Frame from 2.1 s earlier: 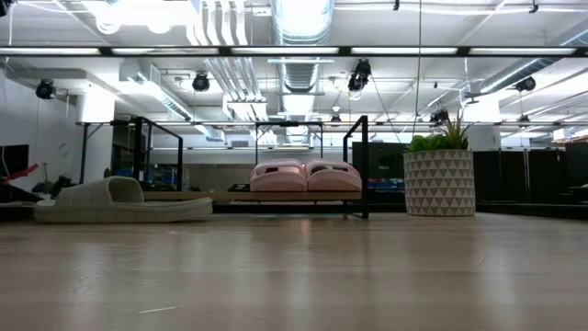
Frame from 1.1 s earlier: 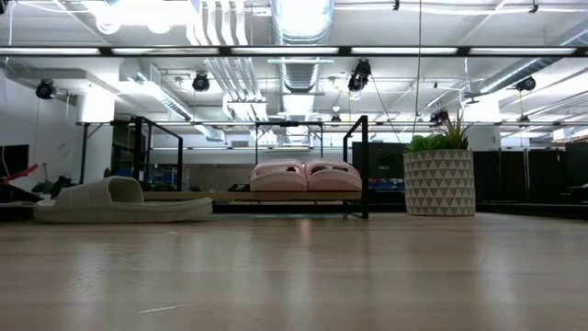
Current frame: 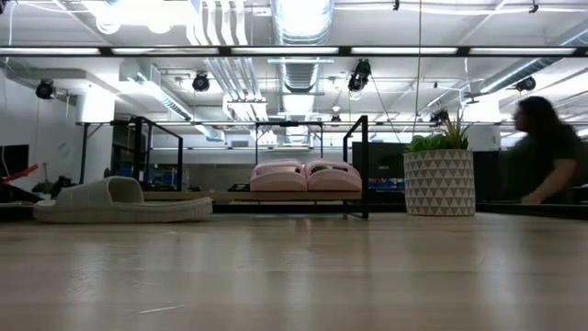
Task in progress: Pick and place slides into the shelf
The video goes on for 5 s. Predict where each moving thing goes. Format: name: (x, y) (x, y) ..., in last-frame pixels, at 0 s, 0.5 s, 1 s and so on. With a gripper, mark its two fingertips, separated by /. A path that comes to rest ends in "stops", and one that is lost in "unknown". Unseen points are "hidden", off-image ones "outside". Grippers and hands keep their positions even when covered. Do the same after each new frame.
beige slide sandal: hidden hidden (220, 0) (224, 0) (228, 0) (228, 2) (225, 6) (222, 9) (229, 12) (240, 12) (259, 6)

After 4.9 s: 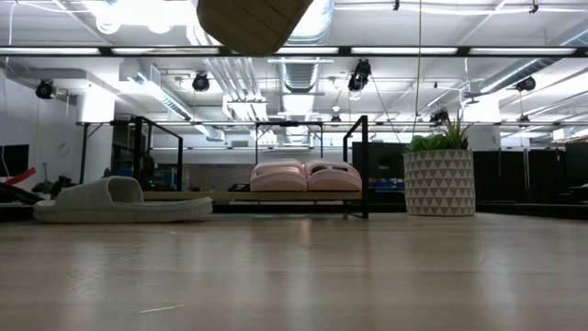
beige slide sandal: (257, 6) (265, 3) (267, 2) (285, 14) (261, 23) (248, 49) (249, 42) (252, 45) stops
robot's left gripper: outside outside outside outside outside outside outside outside outside/(230, 0) outside/(243, 24) (249, 12)/(247, 24)
robot's right gripper: outside outside outside outside (279, 10)/(279, 10) (267, 54)/(267, 54) (269, 50)/(269, 50) (272, 53)/(272, 53) (277, 54)/(277, 54) stops

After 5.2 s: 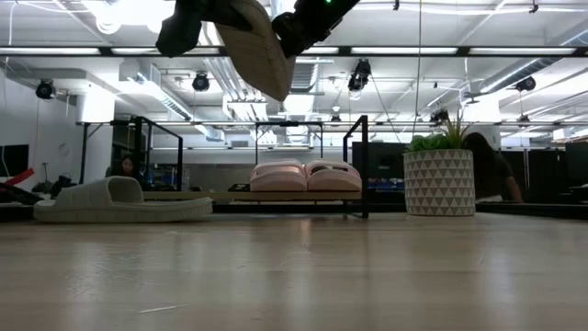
beige slide sandal: (255, 44) (244, 44) (216, 61) (209, 107) (223, 139) (226, 159) (227, 168) (226, 172) stops
beige slide sandal: (121, 202) (121, 202) (121, 202) (121, 202) (121, 202) (121, 202) (121, 200) (122, 193) (123, 184) (114, 200) (115, 201)
robot's left gripper: (248, 17)/(248, 21) (239, 6)/(238, 10) (209, 26)/(209, 29) (198, 83)/(199, 86) (221, 121)/(222, 124) (228, 143)/(228, 146) (230, 157)/(230, 160) (232, 156)/(232, 168) (239, 159)/(239, 180) (239, 134)/(240, 152) (220, 110)/(224, 121)
robot's right gripper: (277, 53)/(277, 53) (278, 50)/(281, 47) (308, 16)/(315, 13) outside stops

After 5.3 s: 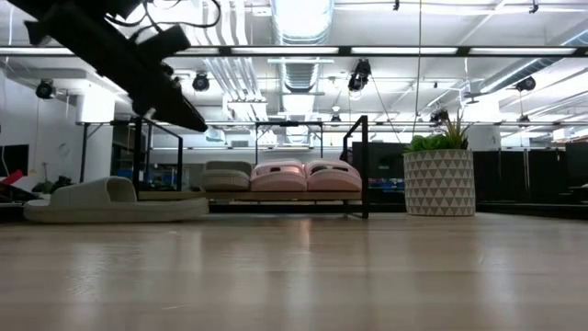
beige slide sandal: (115, 202) (115, 202) (115, 202) (115, 202) (115, 202) (111, 199) (101, 180) (95, 142) (98, 107) (119, 87) (160, 59)
robot's left gripper: (200, 118)/(204, 123) (173, 120)/(181, 110) (128, 139)/(139, 141) (111, 155)/(123, 167) (106, 169)/(119, 184) (95, 179)/(101, 193) (87, 170)/(87, 170) (93, 127)/(93, 127) (96, 109)/(96, 109) (146, 82)/(146, 82) (193, 51)/(193, 51)
robot's right gripper: outside outside outside (329, 6)/(331, 5) (330, 13)/(332, 12) (330, 13)/(332, 13) (330, 13)/(332, 13) (330, 13)/(332, 12) outside outside outside

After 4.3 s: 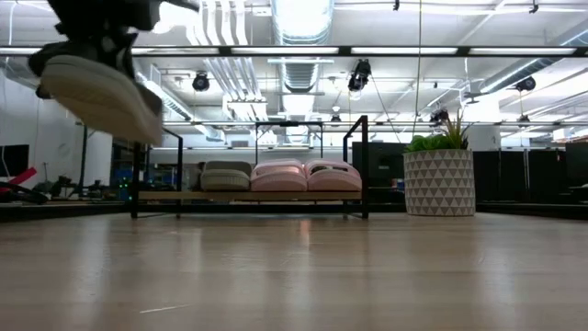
beige slide sandal: (103, 99) (143, 68) (185, 46) (222, 27) (233, 24) (236, 25) (246, 42) (249, 42) (252, 42) (252, 42) (245, 43)
robot's left gripper: (133, 93)/(133, 93) (177, 65)/(177, 65) (222, 21)/(222, 21) (237, 15)/(237, 15) (248, 2)/(248, 2) outside/(248, 0) outside outside outside/(215, 11) (222, 12)/(221, 24) (221, 13)/(221, 15)
robot's right gripper: outside outside (306, 1)/outside (255, 20)/outside (250, 19)/outside (253, 19)/(252, 15) (268, 53)/(268, 49) (273, 57)/(273, 54) (266, 45)/(266, 42) (261, 34)/(261, 31) (261, 29)/(262, 22)

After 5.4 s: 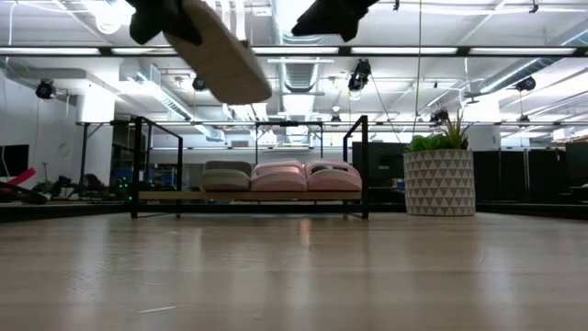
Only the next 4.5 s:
beige slide sandal: (217, 52) (186, 91) (180, 118) (178, 137) (178, 144) (177, 147) (175, 140) (172, 143) (172, 161) (171, 169)
robot's left gripper: (198, 38)/(199, 40) (174, 79)/(175, 81) (170, 114)/(171, 117) (174, 126)/(174, 129) (174, 138)/(173, 141) (167, 145)/(166, 148) (160, 135)/(159, 137) (153, 134)/(152, 137) (157, 150)/(156, 152) (154, 166)/(152, 177)
robot's right gripper: (293, 35)/(298, 25) (309, 29)/(313, 24) (310, 32)/(314, 26) (311, 36)/(315, 30) (313, 40)/(316, 34) (313, 40)/(316, 34) (323, 21)/(325, 16) outside outside outside

